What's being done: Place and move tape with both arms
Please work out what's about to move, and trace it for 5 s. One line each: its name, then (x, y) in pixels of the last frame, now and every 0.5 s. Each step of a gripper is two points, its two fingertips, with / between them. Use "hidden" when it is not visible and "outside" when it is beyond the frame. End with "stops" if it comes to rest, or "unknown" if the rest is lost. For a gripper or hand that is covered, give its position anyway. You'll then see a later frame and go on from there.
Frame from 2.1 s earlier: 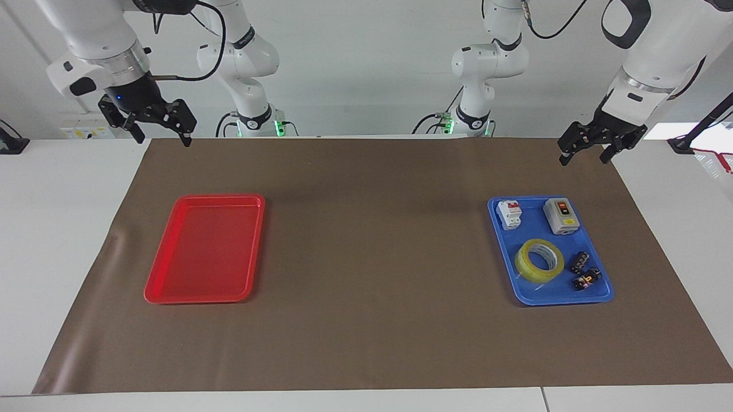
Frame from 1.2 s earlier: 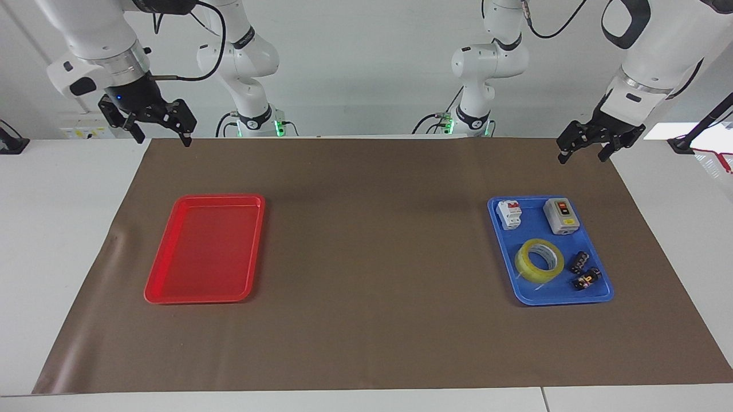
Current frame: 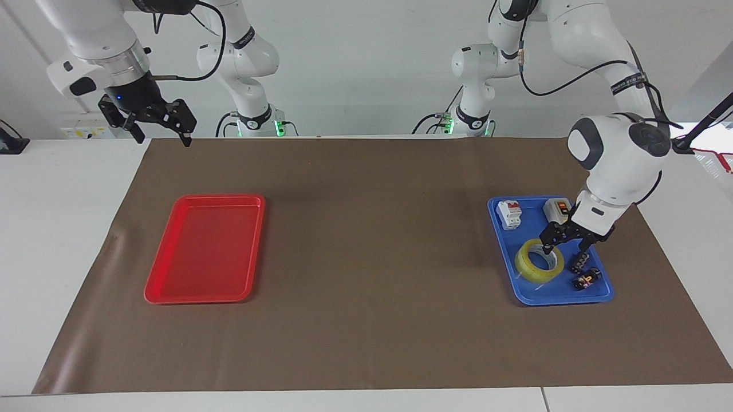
yellow tape roll: (539, 261) (539, 261) (540, 261) (545, 257) (522, 248) (445, 242) (372, 241) (354, 243) stops
robot's left gripper: (548, 252)/(582, 249) (547, 259)/(578, 257) (540, 261)/(568, 260) (561, 262)/(568, 262) (554, 244)/(561, 243) (453, 242)/(460, 241) (382, 240)/(389, 239) (367, 242)/(375, 241) (371, 242)/(401, 236) (460, 220)/(492, 213) (533, 203)/(568, 197)
robot's right gripper: (143, 140)/(186, 143) (143, 140)/(186, 143) (143, 140)/(186, 143) (143, 140)/(186, 143) (143, 140)/(186, 143) (143, 140)/(186, 143) (143, 140)/(186, 143) (143, 140)/(187, 143) (144, 147)/(188, 149) (186, 149)/(229, 149) (275, 194)/(315, 192)

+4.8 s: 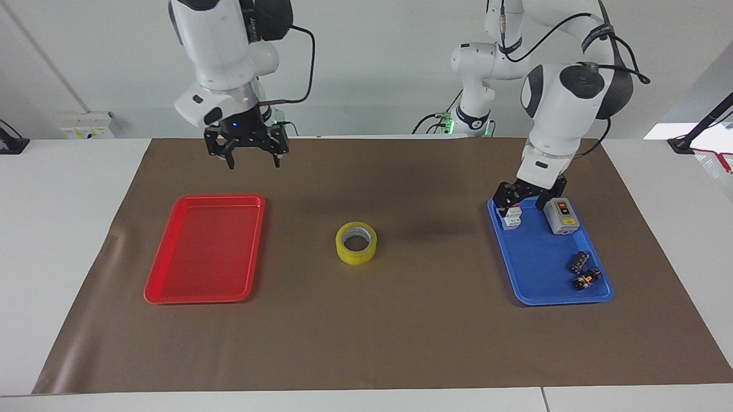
yellow tape roll: (356, 243) (356, 243) (356, 243) (356, 243) (356, 243) (351, 243) (303, 243) (240, 241) (206, 238) (213, 235) (213, 237)
robot's left gripper: (504, 215)/(538, 208) (562, 186)/(599, 181) (560, 170)/(597, 167) stops
robot's right gripper: (234, 166)/(276, 165) (296, 221)/(333, 218) (320, 240)/(352, 236) (322, 249)/(353, 245) (327, 251)/(350, 248) (332, 251)/(339, 250) (279, 248)/(287, 248) (195, 248)/(204, 247) stops

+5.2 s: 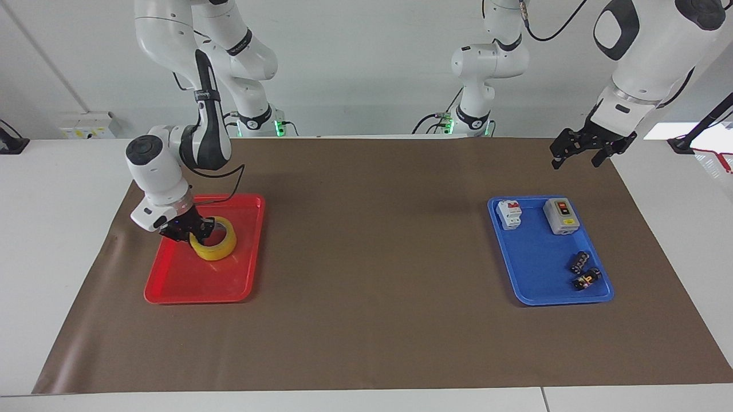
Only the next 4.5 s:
robot's right gripper: (194, 246)/(201, 245) (189, 248)/(205, 246) (170, 230)/(208, 231) (142, 168)/(185, 175) (121, 144)/(160, 153) (134, 143)/(174, 151) (135, 144)/(175, 151) (135, 144)/(177, 149) (140, 139)/(183, 144) (143, 140)/(186, 143)

